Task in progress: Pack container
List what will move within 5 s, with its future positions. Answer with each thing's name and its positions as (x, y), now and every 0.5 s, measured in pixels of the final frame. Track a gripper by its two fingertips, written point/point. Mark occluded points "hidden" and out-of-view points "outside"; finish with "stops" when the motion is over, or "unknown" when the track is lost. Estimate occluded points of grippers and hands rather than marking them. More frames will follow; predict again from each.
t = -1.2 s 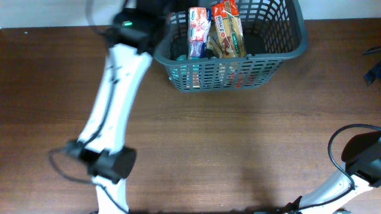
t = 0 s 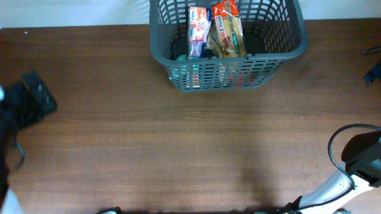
robot's left gripper: outside/(41, 81) (42, 161)/(88, 145) (50, 168)/(94, 153) (50, 150)/(97, 143) (87, 139)/(131, 151) (117, 128)/(153, 148) (107, 125)/(143, 135) (105, 128)/(139, 133) (110, 131)/(142, 135) stops

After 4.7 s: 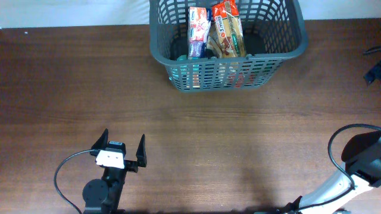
robot's right gripper: (372, 86)/outside (372, 86)/outside (372, 86)/outside (375, 80)/outside outside (356, 3)/outside (315, 79)/(354, 87) (297, 110)/(332, 114) (293, 116)/(327, 120) (284, 121)/(317, 123) (279, 127)/(310, 128)

